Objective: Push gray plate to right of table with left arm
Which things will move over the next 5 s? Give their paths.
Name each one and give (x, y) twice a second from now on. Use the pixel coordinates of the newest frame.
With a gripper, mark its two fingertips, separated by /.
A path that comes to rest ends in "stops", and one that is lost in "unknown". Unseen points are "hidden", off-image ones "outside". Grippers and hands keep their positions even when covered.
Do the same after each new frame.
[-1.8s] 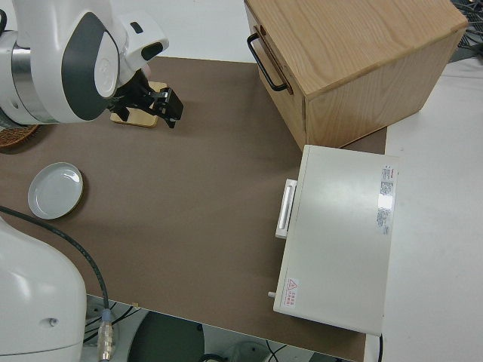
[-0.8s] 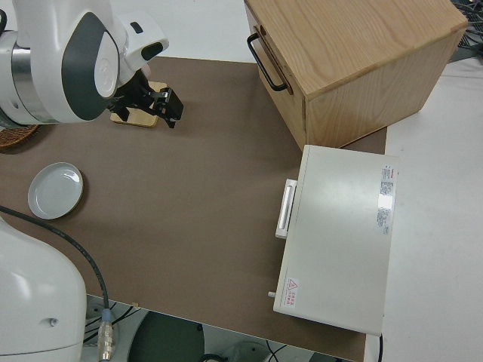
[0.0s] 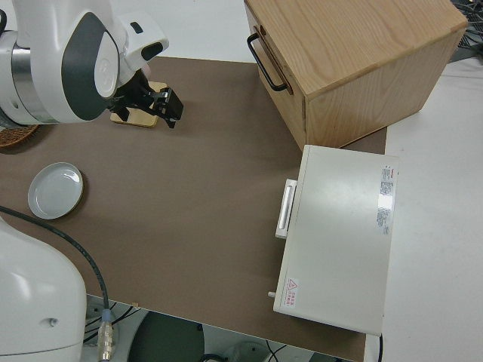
gray plate: (55, 191) (55, 191) (55, 191) (55, 191) (55, 191) (55, 191) (55, 191) (56, 191) (61, 192) (71, 193) (82, 195)
left gripper: outside outside outside outside (19, 188)/(6, 183) (28, 193)/(16, 189) (38, 198)/(26, 195) (36, 198)/(30, 196) (39, 198)/(36, 197) (48, 200)/(45, 198) (59, 202)/(56, 200)

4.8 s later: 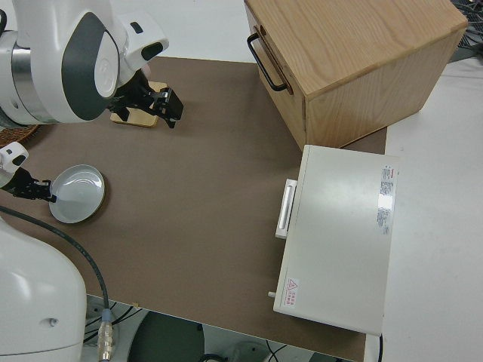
gray plate: (77, 194) (89, 197) (101, 200) (113, 203) (126, 206) (139, 210) (151, 214) (158, 218) (163, 220) stops
left gripper: (54, 201)/(51, 199) (66, 204)/(63, 202) (77, 207)/(74, 206) (89, 210)/(86, 209) (101, 214)/(98, 213) (114, 218)/(111, 217) (126, 222)/(123, 221) (133, 225)/(129, 224) (138, 227)/(134, 226) (140, 228)/(133, 226) (141, 229)/(131, 225)

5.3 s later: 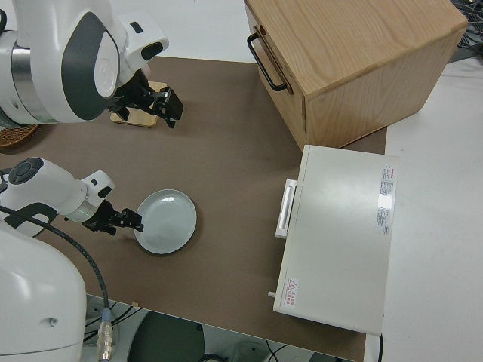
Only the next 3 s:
left gripper: (142, 229)/(129, 225) (98, 204)/(85, 198) (54, 178)/(41, 172) outside outside outside outside

